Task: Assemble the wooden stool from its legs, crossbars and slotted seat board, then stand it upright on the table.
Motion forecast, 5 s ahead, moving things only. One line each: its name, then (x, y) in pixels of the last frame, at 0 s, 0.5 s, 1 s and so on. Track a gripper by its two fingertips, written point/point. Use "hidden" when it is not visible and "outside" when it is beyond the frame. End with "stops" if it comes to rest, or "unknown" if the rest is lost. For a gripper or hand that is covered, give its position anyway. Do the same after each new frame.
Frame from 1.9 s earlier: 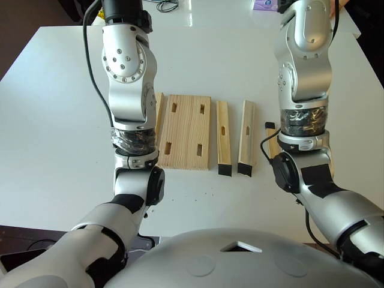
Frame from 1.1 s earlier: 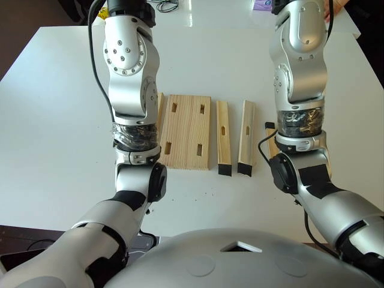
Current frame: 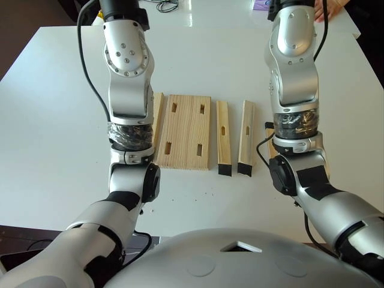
short wooden crossbar with one taped end: hidden hidden hidden hidden (121, 128) (121, 128) (121, 128) (121, 128) (120, 128) (121, 129) (120, 106)
left gripper: outside outside outside outside (119, 123)/(124, 124) (120, 128)/(126, 129) (122, 136)/(128, 137) (120, 136)/(126, 138) (117, 137)/(123, 140) (116, 139)/(122, 141) (115, 116)/(122, 119)
right gripper: outside outside outside outside (304, 0)/(354, 0) (309, 0)/(358, 0) (318, 0)/(365, 1) (321, 8)/(365, 13) (322, 16)/(365, 22) (324, 19)/(366, 26) (318, 14)/(359, 21)

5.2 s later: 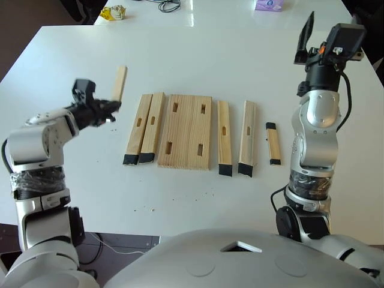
short wooden crossbar with one taped end: (118, 90) (146, 32) (190, 9) (205, 27) (216, 37) (224, 40) (227, 43) (229, 46) (229, 50) (229, 49) (250, 66)
left gripper: (115, 101)/(121, 104) (143, 49)/(154, 49) (184, 24)/(197, 25) (195, 45)/(205, 54) (198, 60)/(206, 75) (203, 65)/(211, 81) (205, 70)/(212, 85) (206, 75)/(213, 90) (206, 79)/(212, 94) (205, 76)/(209, 96) (170, 79)/(183, 89)
right gripper: (313, 11)/(355, 18) (261, 16)/(292, 10) (244, 3)/(267, 2) (226, 19)/(232, 2) (240, 16)/(246, 6) (230, 46)/(233, 31) (224, 45)/(225, 34) (218, 45)/(216, 37) (217, 51)/(214, 41) (218, 47)/(216, 38) (241, 67)/(242, 56)

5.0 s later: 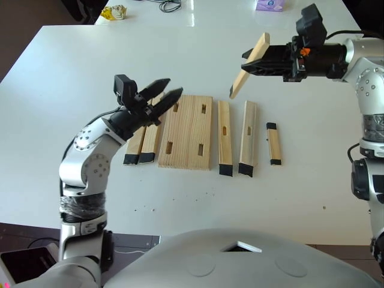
short wooden crossbar with one taped end: (250, 66) (264, 109) (263, 114) (260, 117) (259, 118) (254, 117) (256, 112) (261, 115) (258, 124) stops
left gripper: (170, 79)/(183, 89) (150, 42)/(169, 37) (145, 45)/(162, 37) (150, 55)/(165, 46) (155, 56)/(170, 47) (159, 54)/(174, 45) (162, 54)/(178, 44) (163, 59)/(179, 51) (163, 67)/(178, 59) stops
right gripper: (241, 67)/(242, 56) (256, 112)/(256, 102) (256, 116)/(256, 106) (254, 118)/(256, 108) (252, 119)/(255, 109) (247, 120)/(249, 110) (249, 115)/(251, 105) (253, 117)/(256, 108) (251, 128)/(252, 118) stops

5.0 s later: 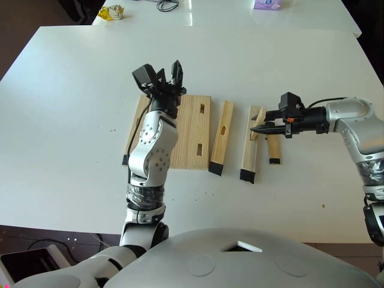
left gripper: (163, 68)/(178, 60) (161, 69)/(176, 60) (162, 69)/(177, 61) (166, 66)/(181, 58) (166, 65)/(181, 58) (164, 66)/(179, 58) (154, 67)/(167, 58) (151, 71)/(164, 61) (159, 71)/(172, 62) (156, 71)/(170, 61) (155, 74)/(168, 64)
right gripper: (250, 129)/(251, 118) (250, 128)/(253, 108) (248, 92)/(253, 69) (228, 87)/(236, 68) (235, 80)/(242, 59) (231, 110)/(236, 88) (243, 146)/(240, 119) (237, 180)/(243, 162) (233, 183)/(240, 163) (243, 172)/(251, 154) (251, 156)/(264, 145)

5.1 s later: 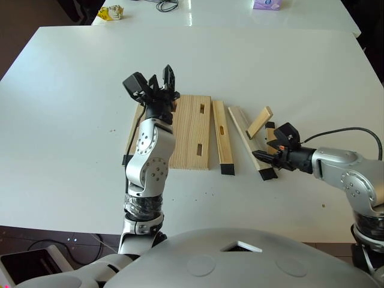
short wooden crossbar with one taped end: (259, 123) (257, 124) (258, 114) (260, 105) (261, 95) (270, 28) (264, 7) (258, 23) (262, 30) (264, 36) (262, 41)
pale slotted wooden leg with black tip: (251, 143) (251, 143) (252, 135) (253, 127) (254, 119) (260, 55) (239, 37) (205, 54) (203, 66) (201, 74) (198, 76)
slotted wooden leg with black tip: (223, 137) (223, 137) (220, 138) (216, 139) (212, 140) stops
left gripper: (155, 74)/(168, 64) (157, 76)/(170, 67) (157, 67)/(169, 57) (156, 59)/(168, 47) (155, 50)/(166, 37) (173, 40)/(180, 34) (183, 34)/(193, 36) (189, 36)/(201, 39) (198, 37)/(202, 43) (203, 38)/(202, 46) (200, 39)/(200, 47)
right gripper: (252, 152)/(266, 143) (247, 157)/(262, 148) (249, 149)/(264, 139) (252, 141)/(265, 131) (254, 133)/(267, 123) (260, 72)/(273, 66) (252, 68)/(262, 56) (241, 100)/(246, 80) (242, 110)/(245, 90) (243, 116)/(243, 96) (244, 114)/(238, 97)

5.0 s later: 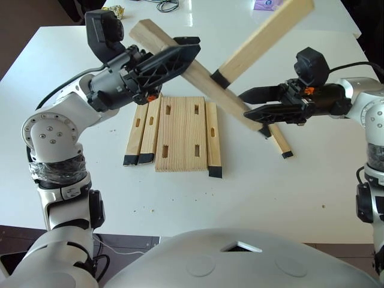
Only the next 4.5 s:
short wooden crossbar with one taped end: (262, 41) (227, 68) (193, 112) (187, 115) (182, 118) (179, 121) (182, 125) (193, 130) (208, 134) (206, 134)
pale slotted wooden leg with black tip: (198, 76) (174, 82) (150, 108) (144, 110) (137, 111) (135, 115) (140, 120) (152, 126) (166, 132) (164, 133)
slotted wooden leg with black tip: (212, 140) (212, 140) (212, 140) (212, 140) (212, 140) (212, 140) (213, 140) (222, 140) (234, 140) (237, 141)
wooden seat board with four slots: (182, 134) (182, 134) (182, 134) (182, 134) (182, 134) (182, 134) (183, 134) (190, 134) (203, 133) (206, 134)
left gripper: (200, 39)/(200, 47) (179, 52)/(181, 65) (163, 88)/(164, 105) (157, 91)/(158, 108) (152, 93)/(152, 112) (150, 97)/(149, 115) (155, 102)/(155, 121) (166, 110)/(167, 129) (181, 119)/(182, 139) (177, 122)/(179, 141)
right gripper: (244, 114)/(238, 97) (248, 128)/(247, 101) (266, 109)/(280, 86) (269, 107)/(284, 86) (272, 105)/(287, 85) (272, 106)/(288, 86) (271, 106)/(286, 87) (266, 108)/(281, 90) (260, 112)/(274, 94) (254, 117)/(268, 101)

